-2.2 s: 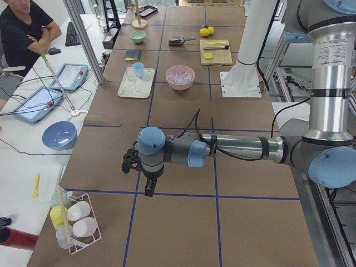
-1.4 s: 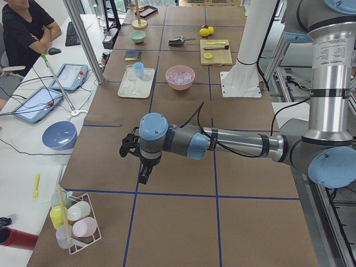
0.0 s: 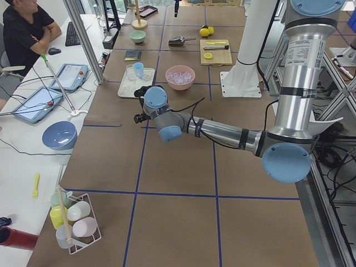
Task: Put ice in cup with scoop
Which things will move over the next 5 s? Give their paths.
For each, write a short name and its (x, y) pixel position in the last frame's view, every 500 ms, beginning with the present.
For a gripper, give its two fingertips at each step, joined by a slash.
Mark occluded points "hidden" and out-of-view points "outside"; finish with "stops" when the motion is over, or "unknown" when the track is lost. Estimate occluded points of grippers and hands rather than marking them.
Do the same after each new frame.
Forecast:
metal scoop: (180, 41) (180, 41) (180, 41) (180, 41) (179, 40) (179, 40) (172, 33) (164, 24) (159, 22) (157, 26) (165, 32)
robot's left gripper: (141, 121)/(157, 115) (148, 109)/(164, 105) (150, 108)/(165, 103) (150, 108)/(166, 103) (150, 108)/(165, 103) (150, 107)/(165, 102) (149, 106)/(165, 101) (149, 104)/(165, 100) (150, 104)/(166, 99) (150, 105)/(165, 100) (153, 101)/(168, 97)
robot's right gripper: (176, 17)/(176, 14) (180, 28)/(181, 25) (186, 36)/(188, 31) (189, 42)/(190, 36) (190, 43)/(190, 39) (190, 41)/(190, 40) (183, 31)/(183, 30) (175, 23)/(175, 22) (170, 24)/(170, 23) (169, 29)/(168, 27) (174, 26)/(172, 25)

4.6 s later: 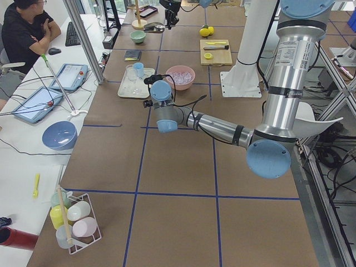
metal scoop: (156, 27) (167, 34) (175, 39) (178, 43) (178, 45) (178, 47) (177, 50) (176, 54) (179, 56) (180, 59) (180, 61)
robot's left gripper: (150, 105)/(165, 100) (156, 99)/(171, 96) (166, 92)/(180, 89) (175, 91)/(188, 89) (178, 92)/(191, 90) (179, 91)/(192, 89) stops
robot's right gripper: (169, 29)/(167, 28) (176, 26)/(174, 25) (183, 31)/(181, 31) (184, 31)/(181, 30) (182, 31)/(179, 30) (180, 34)/(177, 33) (179, 36)/(176, 36) (178, 37)/(175, 37) (179, 37)/(177, 37) (181, 40)/(178, 40) (180, 43)/(177, 43)

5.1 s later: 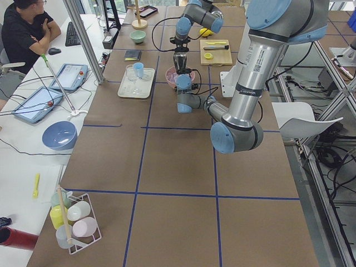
robot's right gripper: (180, 44)/(177, 44) (180, 44)/(177, 44) (180, 43)/(177, 43) (180, 43)/(177, 43) (179, 45)/(176, 45) (180, 48)/(177, 48) (180, 51)/(177, 51) (179, 55)/(176, 55) (179, 57)/(176, 57) stops

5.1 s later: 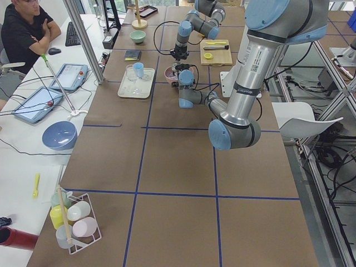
metal scoop: (177, 67) (177, 66) (176, 64) (174, 62) (170, 57) (164, 50) (161, 46) (157, 43) (152, 47) (149, 50) (150, 51)
robot's left gripper: (176, 85)/(189, 84) (176, 85)/(188, 84) (175, 85)/(188, 84) (175, 85)/(188, 84) (175, 86)/(188, 84) (169, 87)/(182, 86) (162, 92)/(175, 90) (150, 101)/(164, 97) (132, 116)/(148, 111) (130, 124)/(145, 118) (131, 126)/(146, 120)
robot's right gripper: (179, 60)/(176, 59) (178, 60)/(176, 60) (179, 60)/(176, 59) (178, 58)/(175, 58) (175, 54)/(173, 53) (173, 45)/(170, 44) (172, 39)/(170, 38) (171, 39)/(169, 38) (165, 44)/(163, 43) (163, 51)/(162, 50) (164, 54)/(163, 52)

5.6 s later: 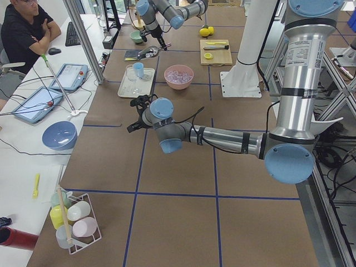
metal scoop: (150, 52) (150, 50) (149, 49) (149, 48) (149, 47) (150, 44) (152, 41) (153, 38) (155, 27) (155, 20) (155, 17)
robot's left gripper: (131, 129)/(147, 122) (132, 130)/(147, 123) (132, 129)/(147, 122) (132, 129)/(147, 122) (132, 129)/(147, 122) (132, 129)/(147, 122) (132, 129)/(147, 122) (132, 130)/(147, 123) (132, 134)/(147, 126) (134, 142)/(149, 133) (133, 152)/(147, 141)
robot's right gripper: (166, 49)/(165, 47) (165, 44)/(163, 42) (165, 40)/(164, 38) (164, 38)/(163, 36) (163, 35)/(161, 33) (162, 33)/(161, 31) (162, 32)/(160, 30) (166, 29)/(164, 28) (168, 22)/(167, 21) (170, 17)/(169, 15) (167, 14)/(167, 12)

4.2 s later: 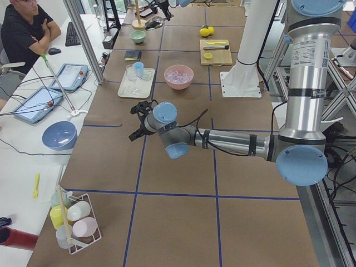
metal scoop: (156, 23) (155, 19) (155, 15) (158, 17) (163, 22) (168, 27) (172, 31) (177, 35) (178, 37) (179, 40) (180, 41)
robot's left gripper: (133, 138)/(148, 130) (135, 145)/(149, 136) (132, 157)/(145, 145) (130, 162)/(142, 149) (129, 167)/(142, 153) (126, 169)/(139, 155) (121, 165)/(135, 152) (121, 170)/(136, 157) stops
robot's right gripper: (169, 20)/(168, 18) (169, 15)/(168, 13) (168, 15)/(168, 13) (171, 18)/(171, 16) (174, 23)/(174, 22) (179, 30)/(179, 29) (185, 34)/(186, 32) (189, 36)/(189, 35) (191, 39)/(191, 37) (191, 40)/(191, 38) (187, 36)/(187, 30)

